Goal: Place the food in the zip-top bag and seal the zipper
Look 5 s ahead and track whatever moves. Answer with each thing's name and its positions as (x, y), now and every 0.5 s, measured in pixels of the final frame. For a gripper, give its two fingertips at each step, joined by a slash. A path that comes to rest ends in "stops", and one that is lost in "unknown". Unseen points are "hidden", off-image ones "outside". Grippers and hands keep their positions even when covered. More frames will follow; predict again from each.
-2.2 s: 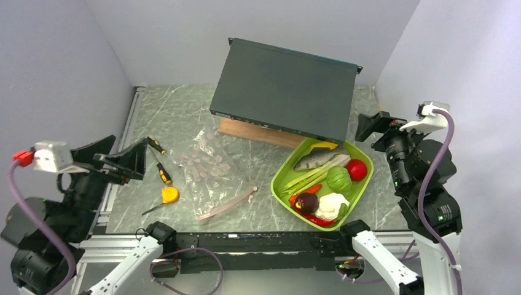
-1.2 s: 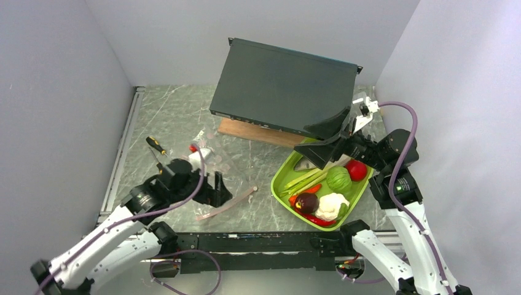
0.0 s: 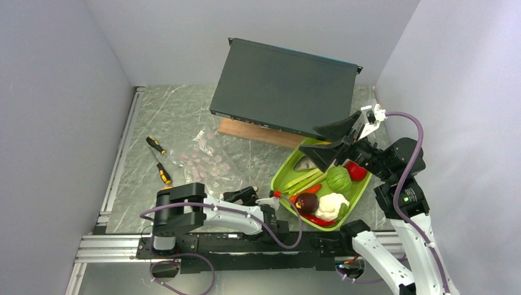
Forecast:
clear zip-top bag: (213, 175) (211, 172) (209, 169) (204, 174) (195, 177) (189, 175) (192, 176) (194, 178) (194, 178) (189, 174) (183, 170)
robot's left gripper: (224, 193)/(234, 209) (221, 191)/(228, 201) (222, 194)/(222, 194) (221, 187)/(221, 187) (206, 186)/(206, 186) (202, 180)/(202, 180) (203, 180)/(203, 180) (201, 182)/(212, 181) (202, 177)/(213, 178) (191, 173)/(208, 175) (195, 166)/(199, 167)
robot's right gripper: (299, 143)/(313, 126) (299, 143)/(313, 126) (300, 143)/(313, 126) (301, 130)/(318, 122) (257, 134)/(277, 130) (216, 179)/(234, 167) (215, 180)/(227, 173) (220, 179)/(220, 179) (216, 179)/(217, 179) (210, 172)/(210, 171) (205, 166)/(205, 166)

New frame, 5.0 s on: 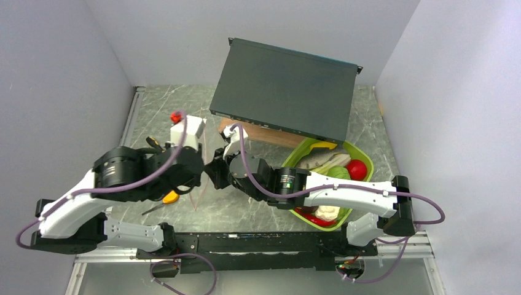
clear zip-top bag: (182, 170) (186, 168) (188, 168) (188, 170) (190, 173) (203, 180) (201, 180) (203, 182) stops
robot's left gripper: (196, 165)/(201, 167) (189, 156)/(200, 159) (190, 157)/(197, 160) (193, 160)/(193, 160) (187, 163)/(187, 163) (216, 178)/(216, 178) (217, 176)/(217, 176) (220, 178)/(220, 178) (223, 182)/(223, 182) stops
robot's right gripper: (204, 167)/(205, 167) (207, 164)/(207, 164) (207, 164)/(207, 164) (205, 165)/(205, 165) (202, 167)/(203, 167) (238, 179)/(246, 176) (273, 182)/(287, 179) (291, 189)/(317, 192) (293, 194)/(319, 197) (303, 177)/(328, 186) (336, 166)/(347, 175)

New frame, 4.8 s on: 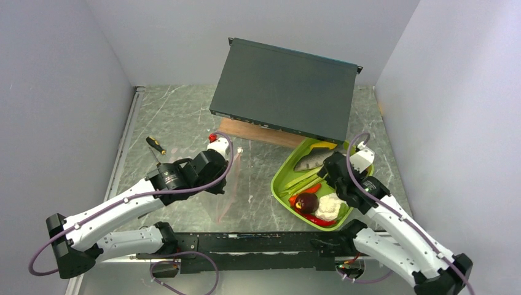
grey toy fish: (319, 159) (319, 159) (319, 159) (318, 159) (321, 160) (342, 156) (319, 168) (269, 170) (245, 146) (232, 151) (230, 177)
robot's left gripper: (224, 183)/(224, 183) (224, 183)/(224, 183) (225, 184)/(225, 184) (226, 185)/(226, 185) (226, 183)/(226, 183) (226, 180)/(226, 180) (225, 178)/(225, 178) (224, 172)/(224, 172) (216, 169)/(216, 169) (213, 167)/(213, 167) (211, 164)/(211, 164)
robot's right gripper: (325, 169)/(341, 179) (346, 155)/(354, 165) (331, 148)/(338, 157) (330, 151)/(331, 152) (342, 152)/(342, 152) (360, 147)/(360, 147) (326, 157)/(326, 157) (274, 153)/(275, 153) (248, 128)/(249, 128) (234, 145)/(234, 145) (232, 173)/(233, 173)

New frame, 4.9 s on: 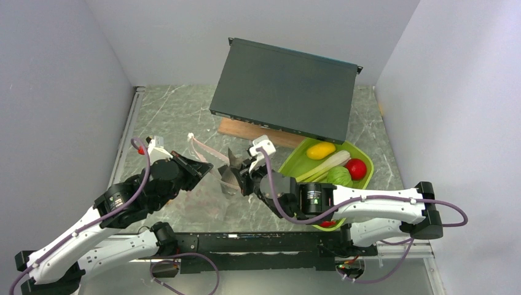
clear zip-top bag: (204, 186) (204, 188) (205, 189) (206, 191) (206, 191) (201, 185) (203, 177) (204, 175) (207, 175) stops
grey toy fish: (230, 175) (230, 187) (229, 191) (228, 194) (228, 194) (223, 186) (220, 177) stops
robot's left gripper: (210, 165)/(210, 165) (212, 164)/(212, 164) (215, 165)/(215, 165) (222, 167)/(222, 167) (223, 170)/(223, 170) (219, 172)/(219, 172) (219, 168)/(219, 168) (217, 176)/(217, 176) (220, 173)/(220, 173) stops
robot's right gripper: (233, 166)/(233, 166) (234, 180)/(238, 178) (235, 183)/(248, 177) (228, 168)/(245, 156) (221, 165)/(230, 154) (210, 159)/(210, 158) (216, 139)/(216, 139) (217, 152)/(219, 150) (246, 148)/(264, 140) (308, 162)/(328, 163) (317, 174)/(331, 182)

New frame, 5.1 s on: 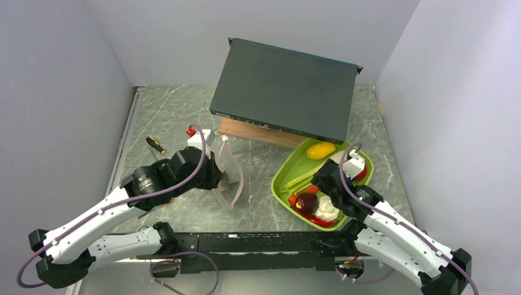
grey toy fish: (221, 177) (221, 178) (221, 179) (221, 180) (221, 181) (221, 181) (221, 181) (217, 183) (215, 184) stops
celery stalk: (316, 174) (316, 174) (316, 173) (316, 172) (318, 171) (320, 173) (332, 169) (342, 150) (308, 160) (267, 185) (262, 185)
orange carrot: (304, 194) (302, 194) (302, 194) (303, 194) (304, 194) (304, 193) (302, 192) (299, 186) stops
robot's left gripper: (222, 175)/(222, 175) (221, 175)/(221, 175) (221, 176)/(221, 176) (221, 176)/(221, 176) (220, 176)/(220, 176) (220, 176)/(220, 176) (221, 176)/(221, 176) (217, 174)/(217, 174) (213, 173)/(213, 173) stops
robot's right gripper: (316, 174)/(330, 182) (311, 167)/(322, 181) (314, 166)/(321, 181) (312, 166)/(321, 181) (318, 171)/(322, 178) (327, 168)/(330, 174) (337, 162)/(339, 167) (352, 154)/(357, 157) (298, 140)/(302, 135) (268, 183)/(270, 178) (264, 183)/(267, 179)

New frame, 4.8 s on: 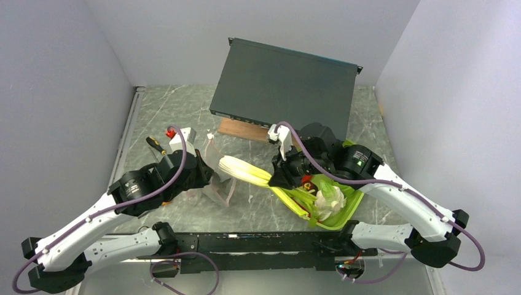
clear zip-top bag: (204, 177) (205, 179) (205, 183) (204, 186) (204, 188) (204, 188) (205, 188) (205, 188) (206, 188) (213, 186) (222, 187)
grey toy fish: (213, 186) (213, 189) (212, 192) (210, 195) (209, 197) (208, 198) (208, 198) (208, 198) (208, 198) (216, 194) (223, 194)
celery stalk: (269, 184) (247, 186) (231, 184) (227, 184) (223, 189) (221, 192) (219, 190) (218, 190) (214, 185) (213, 177) (217, 177)
robot's left gripper: (212, 171)/(212, 171) (216, 172)/(216, 172) (221, 175)/(221, 175) (220, 178)/(220, 178) (219, 178)/(219, 178) (220, 177)/(220, 177) (219, 177)/(219, 177) (219, 177)/(219, 177) (218, 178)/(218, 178) (221, 177)/(221, 177) (236, 179)/(236, 179)
robot's right gripper: (269, 183)/(272, 178) (251, 187)/(254, 183) (226, 179)/(229, 175) (216, 182)/(218, 177) (227, 193)/(237, 177) (239, 205)/(247, 185) (245, 207)/(250, 191) (244, 201)/(246, 195) (233, 192)/(236, 187) (227, 184)/(231, 181) (231, 176)/(235, 172)

